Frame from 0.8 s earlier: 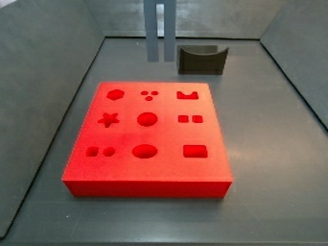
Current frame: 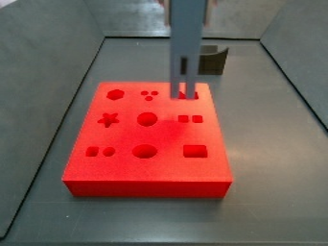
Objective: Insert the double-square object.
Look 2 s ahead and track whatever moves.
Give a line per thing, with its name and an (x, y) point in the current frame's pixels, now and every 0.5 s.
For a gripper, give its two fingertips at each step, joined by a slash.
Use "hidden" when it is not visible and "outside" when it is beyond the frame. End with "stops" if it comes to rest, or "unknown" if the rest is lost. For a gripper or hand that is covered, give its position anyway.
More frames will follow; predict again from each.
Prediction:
blue double-square peg: (186, 43) (193, 57) (200, 71) (197, 73) (194, 75)
robot gripper: (168, 26)/(207, 26) (176, 42)/(214, 42) (183, 58)/(221, 58) (181, 60)/(218, 60) (178, 63)/(215, 63)

